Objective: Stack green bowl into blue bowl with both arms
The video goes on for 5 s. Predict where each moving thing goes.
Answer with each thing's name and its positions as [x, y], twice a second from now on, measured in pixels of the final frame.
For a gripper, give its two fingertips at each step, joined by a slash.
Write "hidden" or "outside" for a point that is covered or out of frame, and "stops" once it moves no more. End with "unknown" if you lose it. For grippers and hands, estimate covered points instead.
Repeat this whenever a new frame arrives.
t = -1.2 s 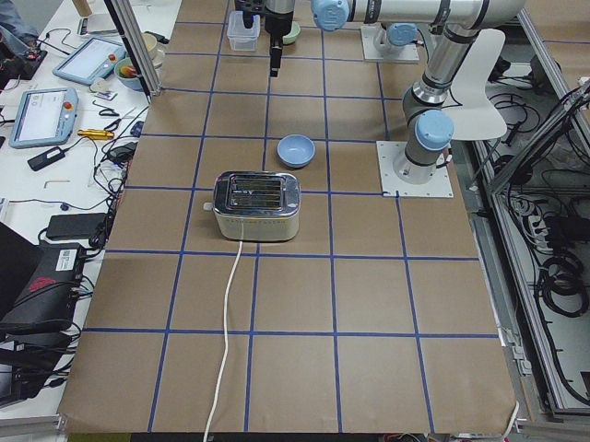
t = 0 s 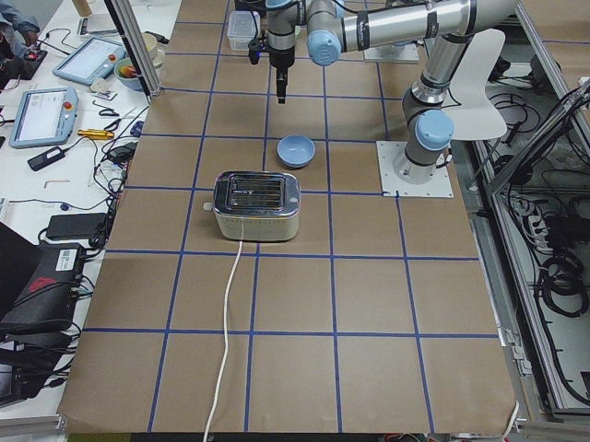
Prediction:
blue bowl: [296, 151] [296, 151] [296, 151] [297, 150] [291, 130] [284, 104] [277, 82] [276, 84] stops
left gripper: [281, 103]/[281, 95] [290, 130]/[290, 122] [293, 135]/[293, 129] [296, 140]/[296, 135] [291, 121]/[291, 117] [283, 95]/[283, 91] [275, 73]/[275, 69] [266, 74]/[266, 69] [258, 76]/[258, 69] [259, 74]/[259, 68] [263, 74]/[263, 67]

